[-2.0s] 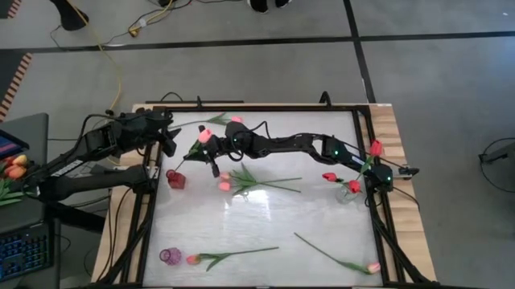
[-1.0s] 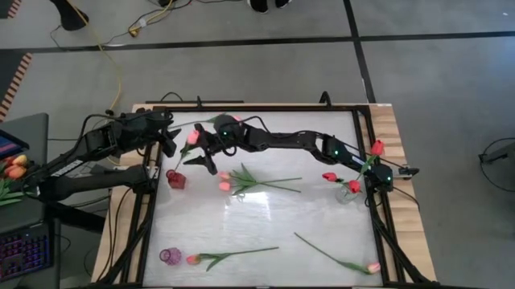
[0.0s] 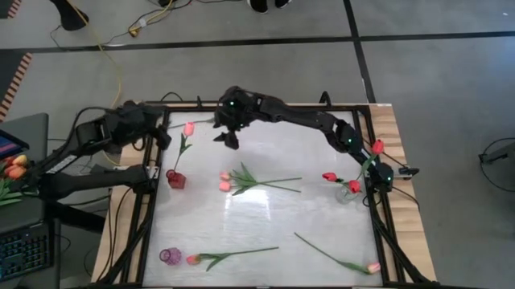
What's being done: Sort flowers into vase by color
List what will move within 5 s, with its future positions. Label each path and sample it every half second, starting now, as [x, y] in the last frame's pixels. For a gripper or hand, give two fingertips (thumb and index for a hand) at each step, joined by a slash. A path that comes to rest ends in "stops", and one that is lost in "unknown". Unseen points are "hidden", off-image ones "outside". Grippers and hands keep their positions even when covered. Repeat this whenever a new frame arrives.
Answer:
red tulip: [368, 165] [369, 165] [369, 165] [381, 176] stops
robot's left gripper: [163, 115]/[171, 122] [164, 86]/[172, 94] [180, 103]/[186, 109] [194, 110]/[198, 117] [197, 107]/[201, 113] [199, 111]/[202, 117] [198, 120]/[201, 127] [196, 126]/[199, 133] [196, 126]/[199, 133] [199, 116]/[202, 123] [198, 113]/[201, 120]
robot's right gripper: [215, 142]/[215, 129] [233, 148]/[233, 136] [250, 151]/[250, 139] [273, 152]/[272, 141] [296, 142]/[296, 128] [296, 129]/[297, 117] [295, 142]/[296, 129] [301, 157]/[301, 141] stops

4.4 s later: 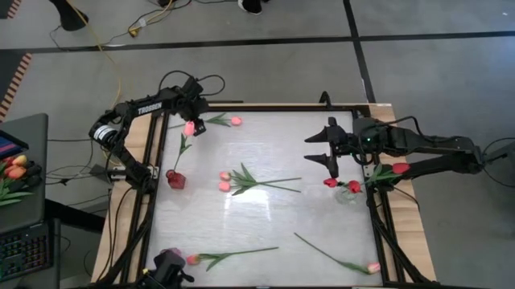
pink tulip: [213, 121] [213, 121] [213, 121] [213, 121] [213, 121] [213, 121] [213, 121] [213, 121] [215, 119] [221, 112] [226, 106]
robot's left gripper: [199, 118]/[202, 125] [196, 115]/[200, 122] [194, 115]/[197, 123] [190, 119]/[193, 126] [194, 119]/[197, 126] [200, 131]/[202, 139] [205, 124]/[209, 131] [209, 116]/[214, 123] [211, 118]/[216, 124] [214, 123]/[215, 123] [226, 106]/[226, 106]

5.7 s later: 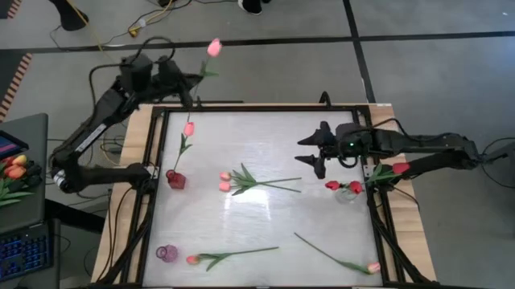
pink tulip: [204, 75] [189, 101] [176, 93] [177, 117] [178, 137] [180, 146] [179, 149] [176, 146] stops
robot's left gripper: [202, 77]/[202, 77] [190, 103]/[190, 103] [176, 96]/[176, 96] [173, 110]/[173, 110] [181, 142]/[181, 142] [181, 148]/[181, 148] [181, 146]/[181, 146] [177, 146]/[177, 146] [176, 144]/[176, 144] stops

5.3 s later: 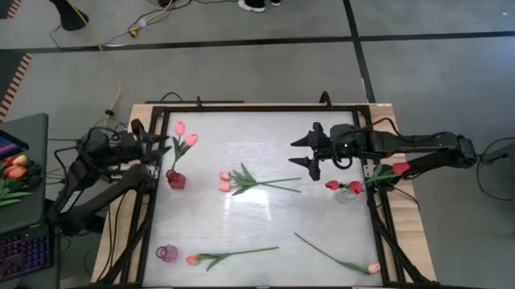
robot's left gripper: [170, 138]/[172, 146] [166, 134]/[167, 143] [174, 116]/[175, 125] [178, 106]/[181, 114] [178, 89]/[183, 96] [220, 126]/[222, 133] [247, 174]/[249, 181] [252, 184]/[254, 191] [247, 192]/[249, 199] [241, 185]/[244, 190] [237, 182]/[239, 187]
robot's right gripper: [288, 161]/[290, 146] [285, 164]/[287, 149] [273, 157]/[276, 142] [276, 137]/[278, 124] [278, 135]/[279, 121] [289, 149]/[288, 135] [299, 153]/[297, 138] [302, 156]/[297, 140] [303, 161]/[298, 146] [305, 168]/[299, 154] [304, 167]/[299, 152]

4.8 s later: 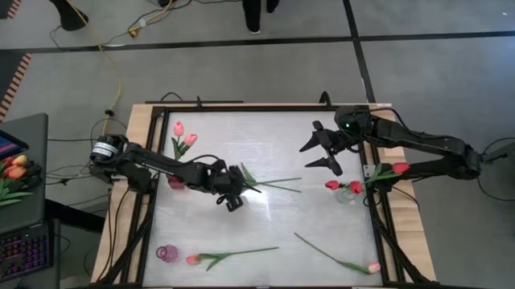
pink tulip: [251, 185] [251, 185] [251, 183] [251, 182] [249, 182] [249, 189] [224, 185] [223, 170] stops
hand on the left: outside outside outside outside outside outside outside outside outside [224, 5]/[223, 10] [247, 4]/[244, 8]
robot's left gripper: [238, 183]/[240, 188] [237, 183]/[239, 189] [236, 184]/[238, 190] [236, 185]/[238, 190] [233, 188]/[233, 188] [231, 193]/[231, 193] [204, 189]/[204, 189] [195, 174]/[195, 174] [202, 173]/[202, 173] [206, 170]/[206, 170] [206, 170]/[206, 170]
robot's right gripper: [304, 167]/[299, 152] [304, 167]/[299, 152] [304, 167]/[299, 152] [304, 166]/[298, 151] [303, 163]/[298, 148] [301, 172]/[295, 157] [295, 161]/[291, 145] [284, 166]/[281, 151] [267, 170]/[264, 155] [263, 177]/[260, 162] [262, 172]/[261, 165]

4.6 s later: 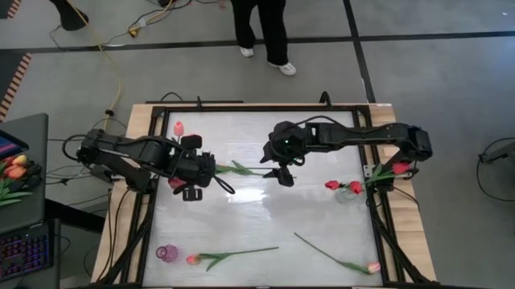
pink tulip: [226, 169] [226, 169] [229, 171] [231, 157] [231, 131] [221, 109] [212, 120] [209, 122] [210, 123] [206, 124] [198, 126]
hand on the left: [224, 5]/[223, 10] [250, 4]/[247, 8] [265, 14]/[261, 20] [297, 49]/[294, 55] [336, 60]/[332, 64] [372, 51]/[368, 56] [381, 62]/[376, 67] [435, 81]/[429, 85] [443, 85]/[436, 87] outside outside
hand on the right: outside outside outside outside [375, 12]/[371, 17] [422, 15]/[417, 20] outside outside outside outside outside
robot's left gripper: [206, 170]/[206, 170] [206, 170]/[206, 170] [211, 167]/[211, 171] [212, 154]/[212, 167] [213, 150]/[213, 164] [235, 141]/[238, 153] [239, 132]/[242, 144] [240, 129]/[243, 142] [239, 132]/[240, 136] [239, 133]/[239, 133] [232, 133]/[232, 133]
robot's right gripper: [263, 177]/[260, 162] [262, 170]/[262, 165] [267, 169]/[267, 168] [276, 165]/[276, 164] [282, 137]/[282, 136] [261, 133]/[261, 132] [251, 143]/[251, 142] [250, 142]/[250, 141] [250, 142]/[250, 141] [250, 143]/[250, 141] [254, 151]/[251, 139]

